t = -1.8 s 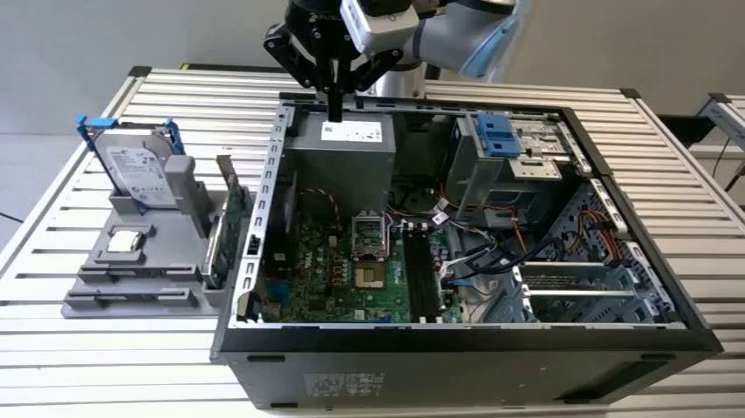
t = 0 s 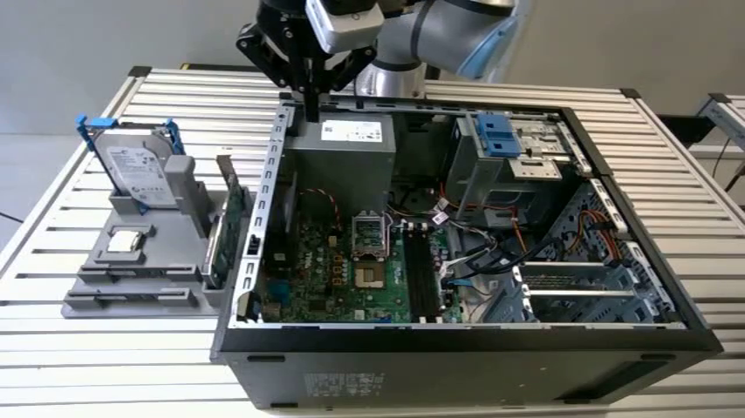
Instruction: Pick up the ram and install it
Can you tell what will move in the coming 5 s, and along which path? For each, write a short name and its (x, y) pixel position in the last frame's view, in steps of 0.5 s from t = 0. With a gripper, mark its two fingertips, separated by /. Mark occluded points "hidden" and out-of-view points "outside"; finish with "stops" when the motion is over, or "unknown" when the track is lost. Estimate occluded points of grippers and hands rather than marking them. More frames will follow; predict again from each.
gripper: (315, 117)/(315, 117) (307, 117)/(307, 117) (299, 116)/(299, 116) (290, 116)/(290, 116) (282, 116)/(282, 116) (273, 116)/(273, 116) (265, 116)/(265, 116) (257, 116)/(257, 116) (248, 116)/(248, 116) (236, 116)/(236, 116) (226, 115)/(226, 115)

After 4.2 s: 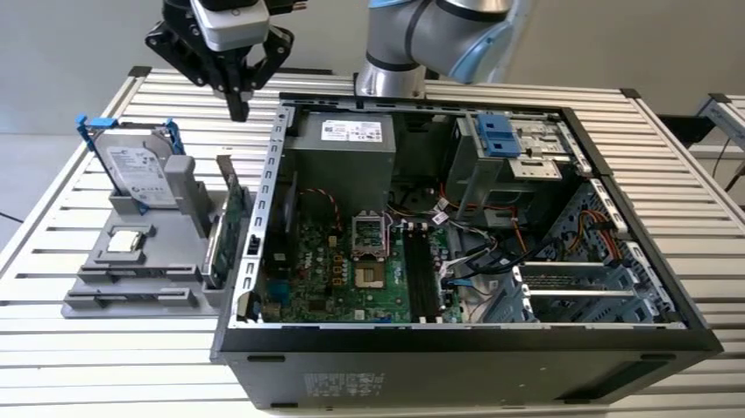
gripper: (243, 116)/(243, 116) (231, 115)/(231, 115) (223, 115)/(223, 115) (219, 115)/(219, 115) (216, 115)/(216, 115) (214, 115)/(214, 115) (212, 115)/(212, 115) stops

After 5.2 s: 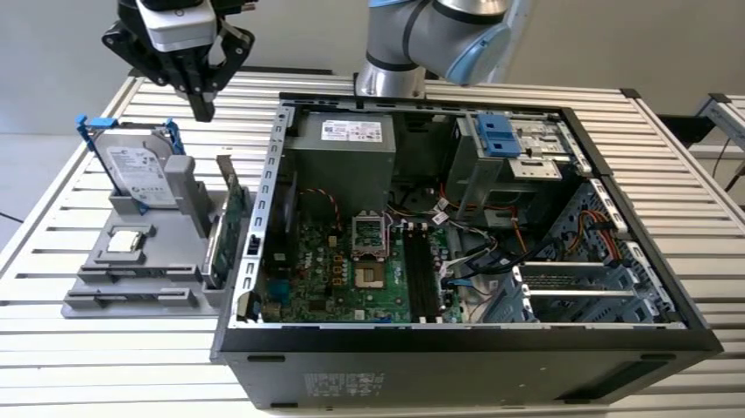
gripper: (207, 116)/(207, 116) (206, 116)/(206, 116) (205, 117)/(205, 117) (204, 117)/(204, 117) (203, 117)/(203, 117) (202, 117)/(202, 117) (200, 117)/(200, 117) (199, 118)/(199, 118) (198, 118)/(198, 118) (196, 118)/(196, 118) (192, 118)/(192, 118)

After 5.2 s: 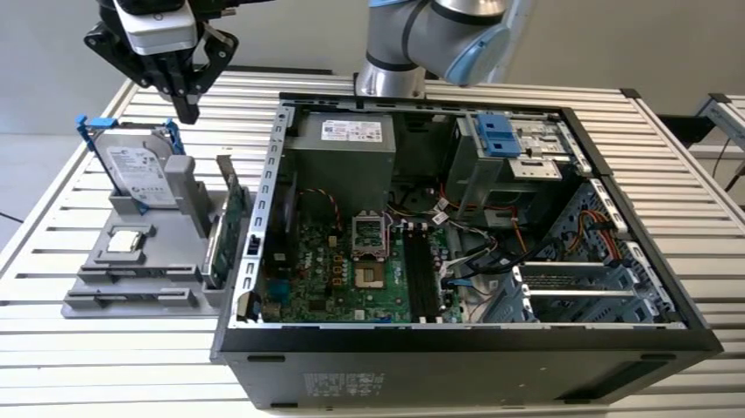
gripper: (191, 118)/(191, 118) (190, 118)/(190, 118) (188, 118)/(188, 118) (187, 118)/(187, 118) (183, 118)/(183, 118) (182, 118)/(182, 118) (180, 118)/(180, 118) (178, 118)/(178, 118) (176, 119)/(176, 119) (172, 119)/(172, 119) (167, 119)/(167, 119)

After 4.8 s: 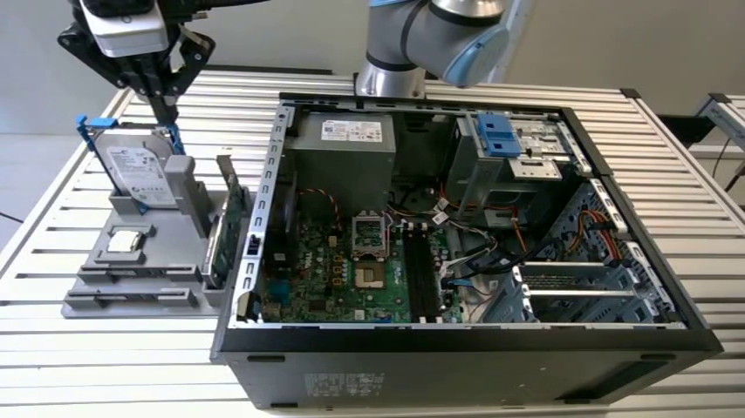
gripper: (170, 119)/(170, 119) (162, 119)/(162, 119) (151, 119)/(151, 119) (142, 119)/(142, 119) (135, 119)/(135, 119) (127, 120)/(127, 120) (118, 120)/(118, 120) (109, 120)/(109, 120) stops

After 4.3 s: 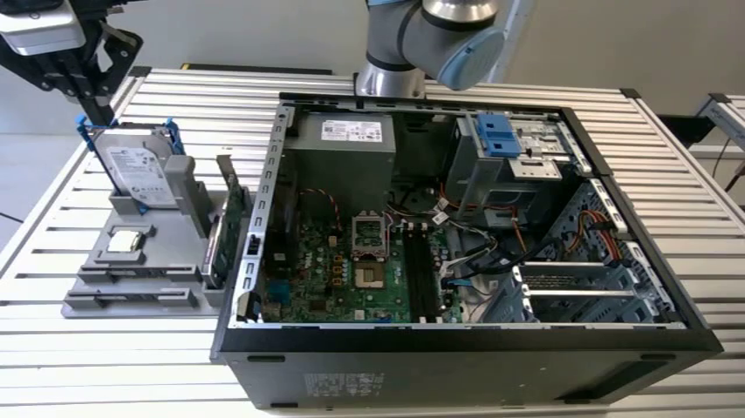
gripper: (104, 120)/(104, 120) (104, 120)/(104, 120) (105, 121)/(105, 121) (103, 125)/(103, 125) (100, 129)/(100, 129) (98, 133)/(98, 133) (97, 136)/(97, 136) (97, 140)/(97, 140) (96, 143)/(96, 143) (96, 147)/(96, 147) (95, 151)/(95, 151)

